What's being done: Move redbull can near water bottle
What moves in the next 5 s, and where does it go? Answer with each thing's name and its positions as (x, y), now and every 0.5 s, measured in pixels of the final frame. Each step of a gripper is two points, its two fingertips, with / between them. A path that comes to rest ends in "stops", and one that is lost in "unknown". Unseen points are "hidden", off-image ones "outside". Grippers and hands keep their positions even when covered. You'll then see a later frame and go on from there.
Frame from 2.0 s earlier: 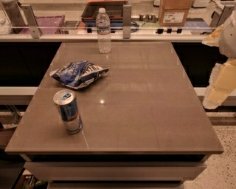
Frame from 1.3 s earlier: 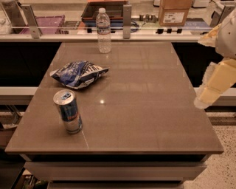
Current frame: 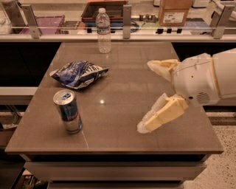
Red Bull can: (69, 111) (69, 111) (69, 111) (69, 111) (69, 111) (69, 111) (69, 111) (69, 111) (67, 114) (66, 115) (65, 116)
robot gripper: (140, 129)/(149, 64) (122, 130)/(131, 64) (116, 131)/(126, 66) (100, 134)/(112, 70) (85, 136)/(97, 73) (73, 137)/(84, 75) (63, 140)/(73, 80) (57, 137)/(66, 85) (52, 125)/(61, 94) (50, 121)/(60, 96) (49, 120)/(59, 97)

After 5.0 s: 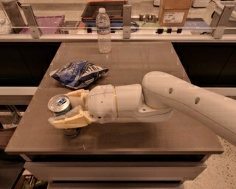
Red Bull can: (65, 116) (68, 104) (78, 81) (93, 55) (109, 31) (116, 25) (117, 28) (116, 27) (118, 24) (120, 22) (121, 23)
robot gripper: (49, 120)/(59, 97) (52, 108)/(63, 86) (62, 82)/(73, 62) (78, 52)/(90, 35) (94, 26)/(106, 12) (103, 20)/(114, 8) (103, 23)/(114, 10) (102, 22)/(113, 9) (105, 18)/(115, 7) (108, 16)/(117, 6) (110, 17)/(118, 9)

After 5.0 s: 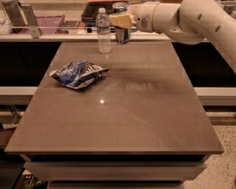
Red Bull can: (121, 23) (121, 26) (124, 29) (125, 31) (125, 33) (125, 36) (126, 40) (125, 41) stops
robot gripper: (110, 17)/(118, 9) (111, 20)/(119, 13) (114, 23)/(122, 16) (116, 26)/(124, 19) (115, 27)/(123, 21) (117, 30)/(124, 24) (118, 34)/(125, 28) (117, 36)/(124, 30) (116, 36)/(123, 30) (115, 37)/(123, 29) (111, 40)/(123, 27)

